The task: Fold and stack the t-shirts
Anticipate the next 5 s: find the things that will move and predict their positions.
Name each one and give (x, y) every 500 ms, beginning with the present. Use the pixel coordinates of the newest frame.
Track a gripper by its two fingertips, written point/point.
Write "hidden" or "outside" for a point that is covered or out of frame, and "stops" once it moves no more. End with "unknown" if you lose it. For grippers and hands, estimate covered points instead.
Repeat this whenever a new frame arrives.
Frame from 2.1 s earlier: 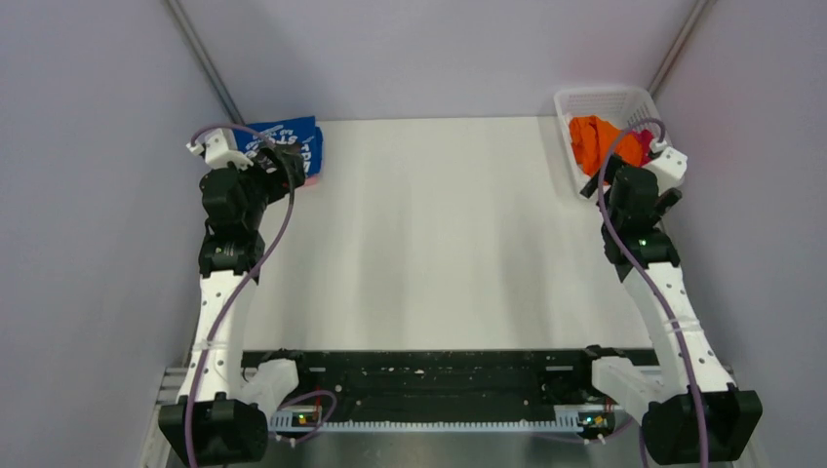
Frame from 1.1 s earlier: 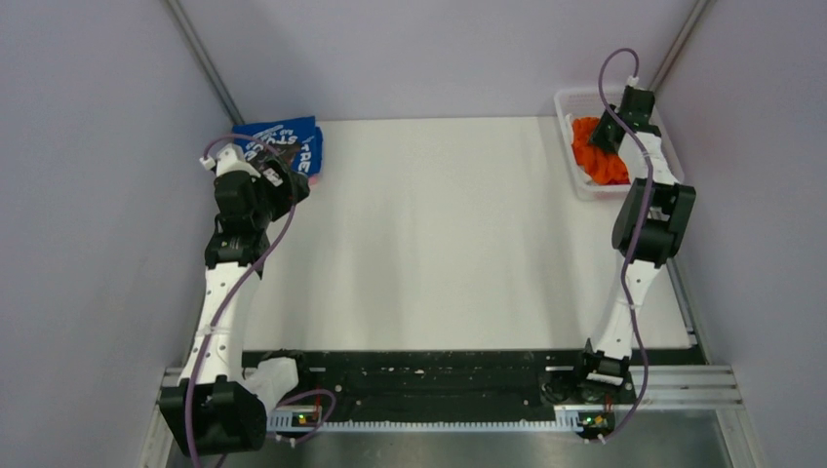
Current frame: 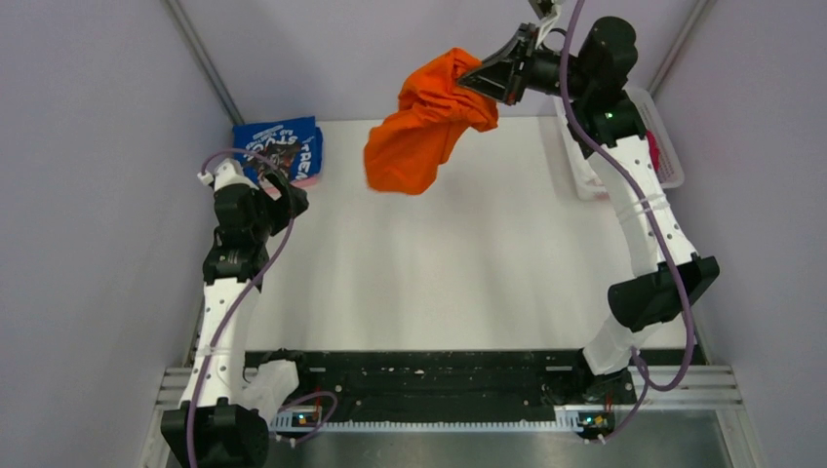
orange t-shirt: (424, 122) (454, 252) (457, 253) (459, 252) (460, 249) (462, 239) (467, 208) (466, 157) (447, 144) (428, 153) (423, 108)
robot's left gripper: (273, 214)/(302, 191) (274, 236)/(302, 211) (337, 275)/(367, 257) (368, 291)/(400, 279) (378, 289)/(408, 280) (389, 274)/(403, 270) (389, 257)/(389, 257) (294, 107)/(294, 107) (211, 81)/(211, 81) (268, 26)/(268, 26) (272, 19)/(272, 19)
robot's right gripper: (458, 75)/(458, 74) (510, 186)/(547, 185) (469, 276)/(501, 267) (470, 350)/(494, 336) (484, 335)/(484, 335) (505, 285)/(506, 285) (525, 195)/(525, 195) (622, 59)/(623, 59) (679, 37)/(680, 37) (567, 38)/(567, 38) (566, 24)/(567, 23)

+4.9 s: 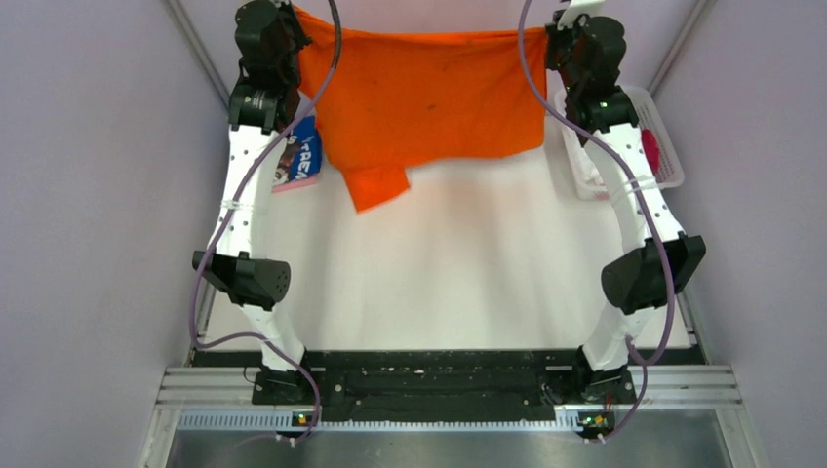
orange t-shirt: (420, 100) (432, 145) (423, 214) (423, 216) (423, 216) (429, 202) (429, 202) (429, 205) (429, 213) stops
robot's left gripper: (281, 11)/(281, 11) (307, 145)/(307, 145) (316, 272)/(334, 261) (329, 252)/(358, 232) (346, 240)/(375, 225) (357, 227)/(388, 216) (362, 276)/(386, 273) (380, 266)/(380, 266) (381, 308)/(417, 307) (341, 330)/(369, 320) (360, 314)/(360, 314)
robot's right gripper: (552, 30)/(553, 30) (547, 121)/(547, 121) (493, 261)/(516, 253) (479, 248)/(513, 247) (479, 231)/(511, 237) (498, 203)/(532, 208) (514, 226)/(549, 236) (520, 228)/(555, 239) (525, 253)/(561, 264) (532, 270)/(566, 283) (534, 277)/(553, 286)

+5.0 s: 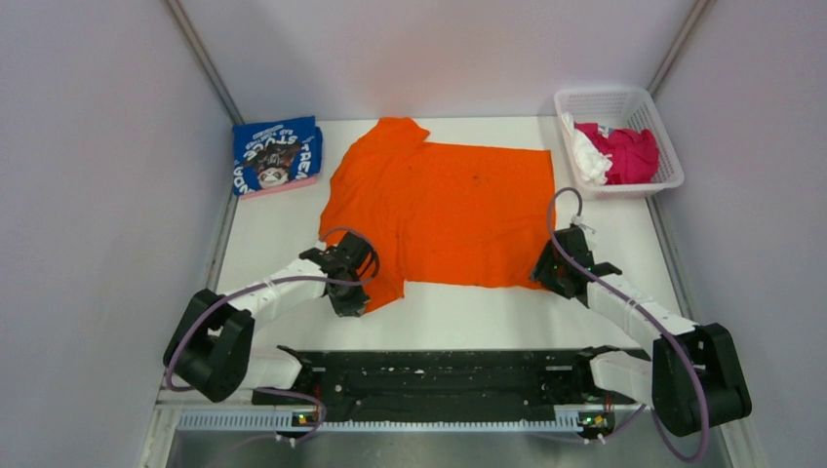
orange t-shirt: (429, 213) (430, 227) (434, 225) (438, 215) (435, 206) (435, 207) (433, 211) (433, 243) stops
robot's left gripper: (359, 314)/(359, 314) (357, 337)/(357, 337) (377, 289)/(377, 289) (369, 212)/(369, 212) (365, 189)/(369, 187) (348, 200)/(375, 186) (353, 246)/(378, 230) (338, 277)/(364, 256) (349, 141)/(377, 128) (365, 165)/(389, 157) (368, 170)/(386, 165)
robot's right gripper: (534, 275)/(552, 284) (550, 292)/(551, 292) (542, 287)/(542, 287) (541, 240)/(541, 241) (545, 225)/(549, 227) (537, 216)/(569, 233) (498, 233)/(529, 245) (509, 260)/(542, 271) (519, 193)/(551, 206) stops

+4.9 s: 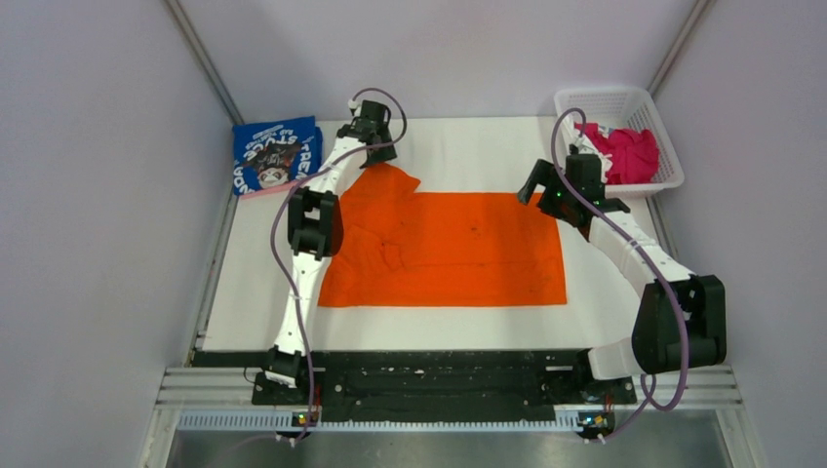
orange t-shirt: (433, 244) (433, 246) (433, 246) (433, 246) (433, 246) (436, 250) (438, 259) (438, 264) (438, 264) (449, 250) (455, 235)
robot's left gripper: (371, 165)/(389, 159) (375, 172)/(379, 172) (374, 174)/(374, 174) (377, 167)/(377, 167) (380, 172)/(380, 172) (370, 191)/(370, 191) (360, 228)/(360, 228) (353, 281)/(366, 277) (351, 268)/(383, 254) (374, 220)/(401, 201) (438, 158)/(457, 138)
robot's right gripper: (519, 195)/(551, 208) (522, 198)/(554, 212) (526, 174)/(553, 184) (532, 189)/(550, 195) (543, 194)/(543, 194) (541, 197)/(542, 197) (551, 210)/(552, 210) (545, 222)/(570, 227) (513, 214)/(549, 222) (485, 251)/(518, 253) (461, 318)/(486, 306)

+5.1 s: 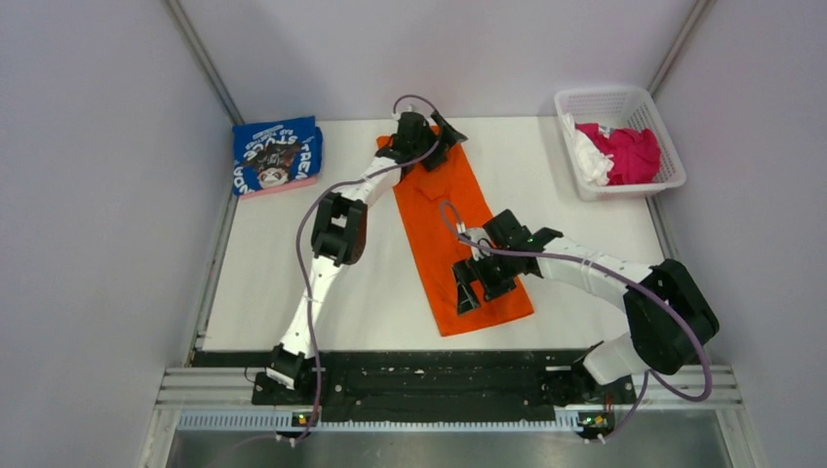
orange t-shirt: (456, 231) (457, 230) (457, 230) (457, 230) (453, 227) (450, 219) (445, 199) stops
robot's left gripper: (446, 158)/(464, 138) (435, 172)/(463, 158) (422, 327)/(450, 328) (443, 328)/(443, 328) (433, 335)/(433, 335) (433, 290)/(433, 290) (420, 226)/(420, 226) (404, 209)/(423, 197) (387, 223)/(414, 207) (403, 264)/(421, 253) (419, 257)/(419, 257)
robot's right gripper: (458, 313)/(483, 300) (497, 267)/(530, 272) (514, 298)/(538, 305) (517, 305)/(535, 311) (512, 318)/(513, 318) (492, 266)/(492, 266) (479, 213)/(480, 213) (471, 192)/(479, 194) (478, 198)/(508, 206) (490, 237)/(508, 243) (494, 245)/(495, 245)

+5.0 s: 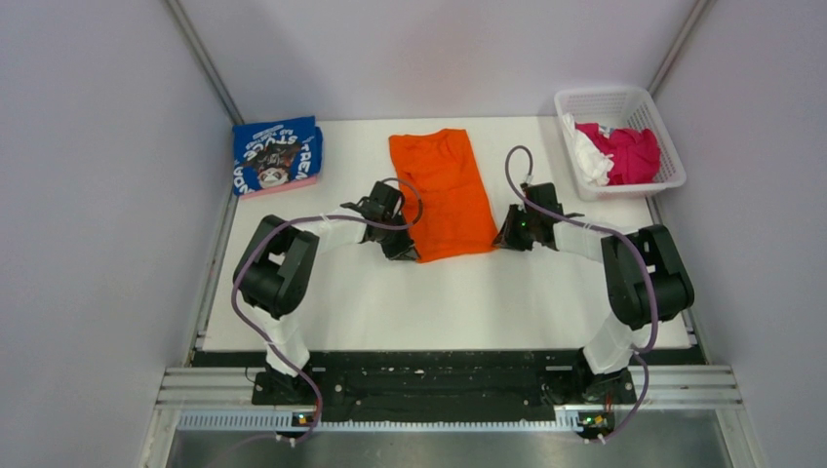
orange t-shirt: (445, 194) (447, 221) (447, 217) (448, 208) (446, 203) (447, 203) (431, 195) (363, 169) (315, 145) (316, 134) (310, 120)
robot's left gripper: (418, 258)/(419, 257) (409, 272)/(409, 272) (412, 215)/(412, 215) (408, 180)/(408, 180) (400, 182)/(418, 170) (404, 205)/(418, 200) (413, 196)/(413, 196) (345, 152)/(345, 152) (301, 122)/(301, 122) (297, 108)/(297, 108) (285, 94)/(285, 94)
robot's right gripper: (494, 243)/(497, 244) (497, 264)/(497, 264) (490, 207)/(491, 207) (490, 177)/(490, 177) (476, 165)/(499, 181) (499, 162)/(527, 177) (522, 177)/(552, 192) (551, 171)/(587, 184) (556, 170)/(592, 182) stops

